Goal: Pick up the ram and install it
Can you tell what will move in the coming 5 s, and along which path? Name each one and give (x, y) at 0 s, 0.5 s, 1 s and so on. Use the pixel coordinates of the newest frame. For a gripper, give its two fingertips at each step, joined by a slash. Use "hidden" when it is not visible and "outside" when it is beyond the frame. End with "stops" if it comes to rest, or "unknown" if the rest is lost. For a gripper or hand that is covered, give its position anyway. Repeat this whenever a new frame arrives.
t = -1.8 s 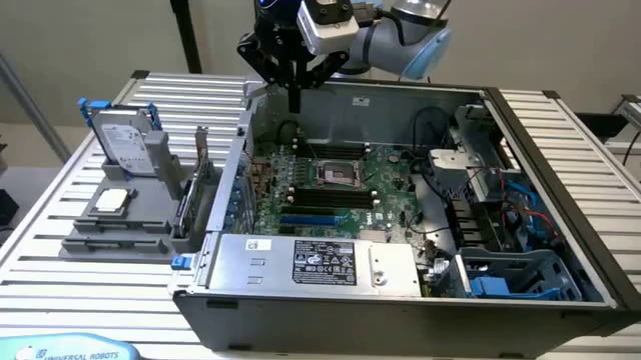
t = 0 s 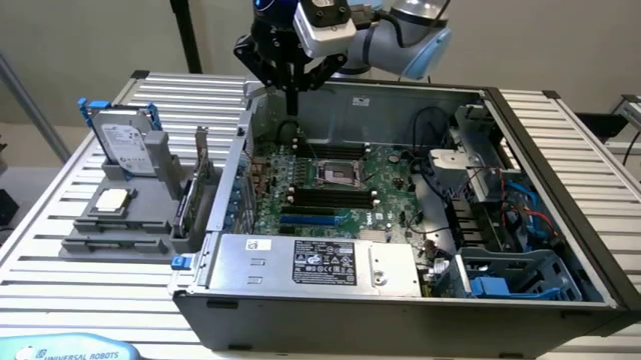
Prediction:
gripper: (294, 110)/(293, 110) (286, 117)/(286, 117) (275, 124)/(274, 124) (257, 128)/(257, 128) (238, 132)/(238, 132) (219, 135)/(219, 135) (200, 137)/(200, 137) (182, 139)/(181, 139) (163, 141)/(162, 141) (144, 143)/(144, 143) (126, 145)/(125, 145)

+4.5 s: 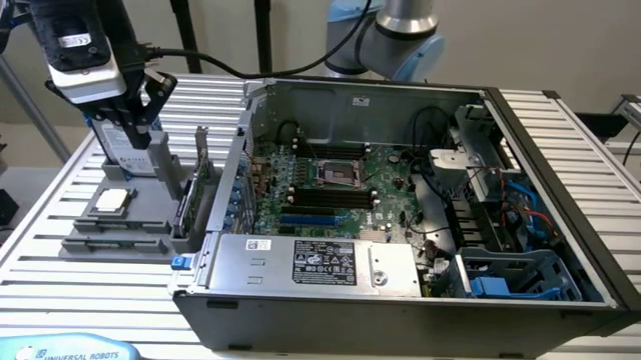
gripper: (144, 143)/(144, 143) (126, 145)/(125, 145) (107, 147)/(107, 147) (89, 149)/(88, 149) (73, 149)/(72, 149) (67, 150)/(66, 150) stops

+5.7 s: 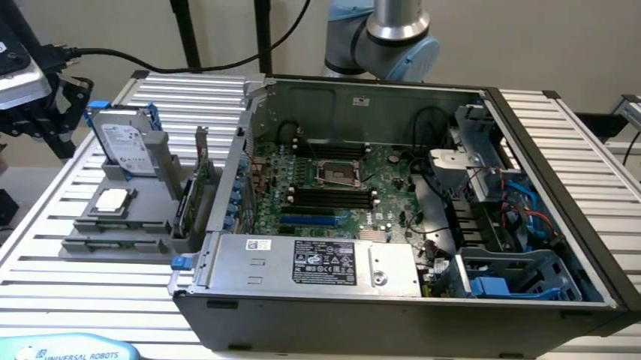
gripper: (68, 153)/(68, 153) (69, 154)/(68, 154) (69, 155)/(69, 155) (70, 157)/(69, 157) (70, 158)/(70, 158) (71, 159)/(70, 160) (71, 161)/(71, 161) stops

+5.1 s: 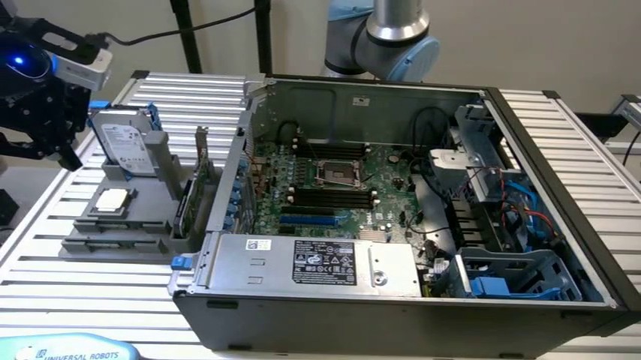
gripper: (72, 165)/(72, 165) (73, 165)/(73, 166) (82, 168)/(82, 168) (91, 173)/(90, 173) (93, 177)/(93, 178) (95, 182)/(95, 182) (97, 187)/(97, 187) (99, 192)/(99, 193) (103, 194)/(99, 202) (107, 196)/(99, 211) (108, 202)/(100, 218)

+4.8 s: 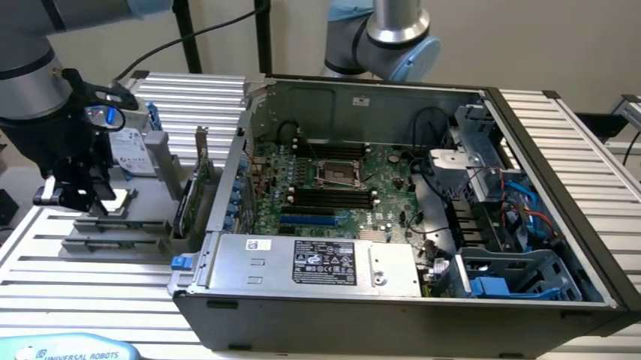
gripper: (107, 199)/(100, 215) (108, 207)/(101, 222) (110, 214)/(103, 230) (112, 219)/(105, 235) (115, 223)/(108, 239) (117, 227)/(111, 242) (119, 231)/(113, 246) (121, 235)/(115, 251) stops

